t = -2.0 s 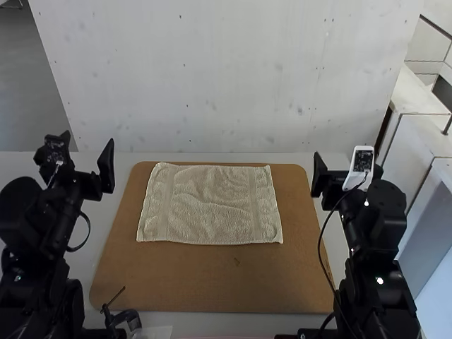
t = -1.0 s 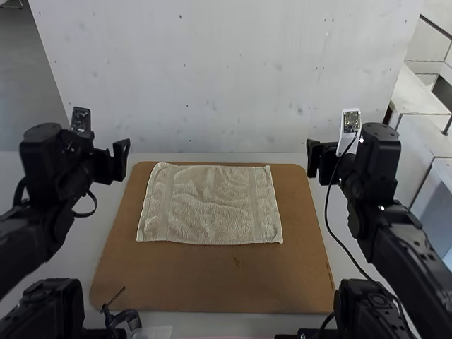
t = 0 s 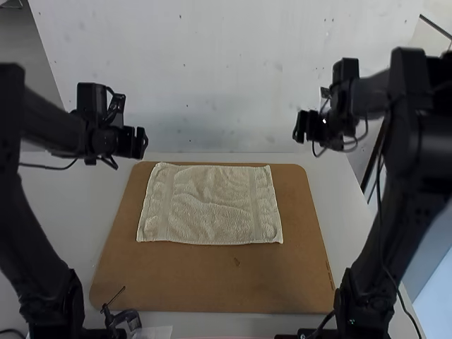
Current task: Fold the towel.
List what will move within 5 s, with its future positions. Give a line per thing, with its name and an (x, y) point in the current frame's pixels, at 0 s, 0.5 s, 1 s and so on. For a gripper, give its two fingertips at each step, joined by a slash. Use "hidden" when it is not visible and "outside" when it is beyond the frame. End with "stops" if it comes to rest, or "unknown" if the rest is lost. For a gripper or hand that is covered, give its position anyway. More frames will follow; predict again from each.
left gripper: (119, 139)/(147, 141) (122, 148)/(147, 150) (121, 148)/(146, 151) (120, 148)/(145, 151) (119, 148)/(145, 151) (119, 148)/(145, 151) (119, 148)/(145, 151) (119, 148)/(144, 150) (124, 153)/(149, 156) (131, 156)/(155, 161) (141, 166)/(165, 171)
right gripper: (294, 137)/(328, 141) (263, 157)/(294, 160) (262, 163)/(290, 165) (260, 168)/(286, 169) (258, 174)/(282, 174) (257, 173)/(277, 173) (265, 173)/(275, 173) (266, 172)/(270, 171) stops

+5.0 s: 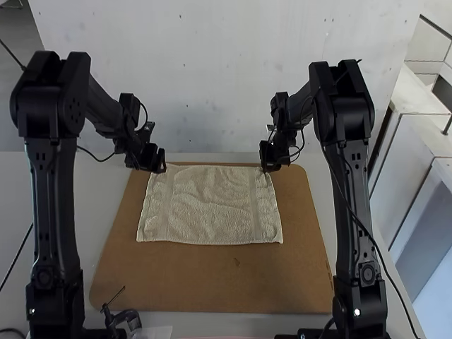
left gripper: (141, 166)/(165, 171) (142, 163)/(164, 167) (143, 168)/(164, 174) (146, 166)/(165, 171) (154, 166)/(163, 169) (157, 166)/(161, 167) (157, 166)/(160, 167) (156, 169)/(159, 170) (153, 163)/(156, 164) (148, 162)/(152, 163) (144, 162)/(147, 163)
right gripper: (264, 172)/(268, 171) (264, 172)/(268, 171) (264, 172)/(268, 172) (264, 172)/(268, 172) (264, 172)/(268, 172) (264, 172)/(268, 172) (265, 172)/(268, 172) (266, 168)/(270, 168) (269, 159)/(272, 159) (273, 158)/(277, 159) (278, 160)/(282, 161)

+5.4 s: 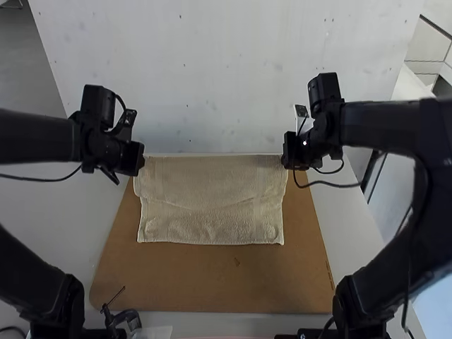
beige towel: (211, 200) (211, 207) (210, 213) (210, 219) (210, 222) stops
left gripper: (140, 162)/(143, 163) (140, 171)/(143, 171) (140, 181)/(144, 181) (142, 198)/(145, 199) (142, 205)/(145, 206) (143, 203)/(146, 204) (143, 204)/(148, 205) (139, 200)/(151, 202) (133, 190)/(151, 193) (129, 176)/(149, 179) (121, 153)/(143, 155)
right gripper: (282, 162)/(286, 162) (283, 180)/(287, 180) (283, 196)/(287, 197) (281, 205)/(284, 206) (279, 210)/(282, 210) (277, 210)/(281, 211) (277, 208)/(283, 209) (277, 206)/(288, 207) (280, 206)/(295, 207) (280, 210)/(298, 211) (277, 221)/(295, 222)

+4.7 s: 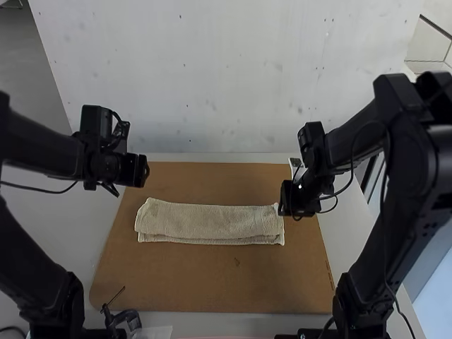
beige towel: (210, 223) (210, 223) (210, 223) (210, 223) (210, 223) (211, 223) (220, 221) (249, 215) (279, 208) (293, 205) (307, 202)
left gripper: (128, 170)/(148, 173) (117, 149)/(141, 151) (111, 142)/(138, 144) (110, 141)/(138, 143) (110, 145)/(138, 147) (110, 148)/(138, 150) (110, 150)/(138, 152) stops
right gripper: (279, 213)/(297, 214) (276, 224)/(294, 225) (274, 225)/(291, 226) (273, 221)/(286, 223) (273, 219)/(280, 221) (275, 220)/(279, 221) (284, 219)/(288, 219) (311, 211)/(315, 211) (339, 201)/(343, 202) (352, 197)/(356, 197) (365, 192)/(369, 193)

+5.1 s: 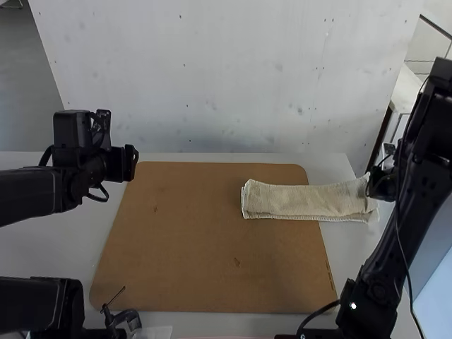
beige towel: (310, 201) (311, 194) (302, 192) (292, 193) (286, 195) (279, 196) (277, 198) stops
left gripper: (109, 152)/(137, 154) (109, 153)/(136, 155) (106, 155)/(134, 157) (105, 157)/(132, 159) (105, 160)/(133, 162) (106, 163)/(133, 166) (105, 163)/(133, 166) (105, 164)/(132, 167) (103, 167)/(131, 169) stops
right gripper: (368, 191)/(371, 192) (361, 168)/(365, 169) (330, 155)/(333, 156) (298, 156)/(301, 157) (279, 167)/(283, 168) (260, 179)/(264, 179) (245, 182)/(260, 185) (235, 181)/(257, 186) (229, 179)/(253, 186) (222, 177)/(249, 186) (226, 155)/(253, 165)

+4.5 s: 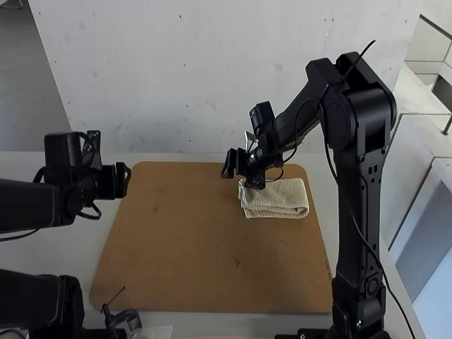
left gripper: (102, 169)/(130, 172) (102, 169)/(130, 172) (102, 169)/(130, 172) (102, 169)/(130, 172) (101, 166)/(129, 169) (97, 160)/(126, 163) (93, 154)/(124, 157) (89, 147)/(121, 151) (89, 144)/(123, 150) (94, 144)/(127, 153) (93, 144)/(129, 155)
right gripper: (222, 177)/(249, 186) (226, 155)/(253, 165) (239, 150)/(257, 157) (256, 176)/(261, 177) (265, 186)/(269, 187) (280, 157)/(286, 158) (296, 128)/(303, 129) (312, 99)/(320, 101) (318, 107)/(339, 109) (319, 140)/(360, 142) (317, 159)/(365, 161)

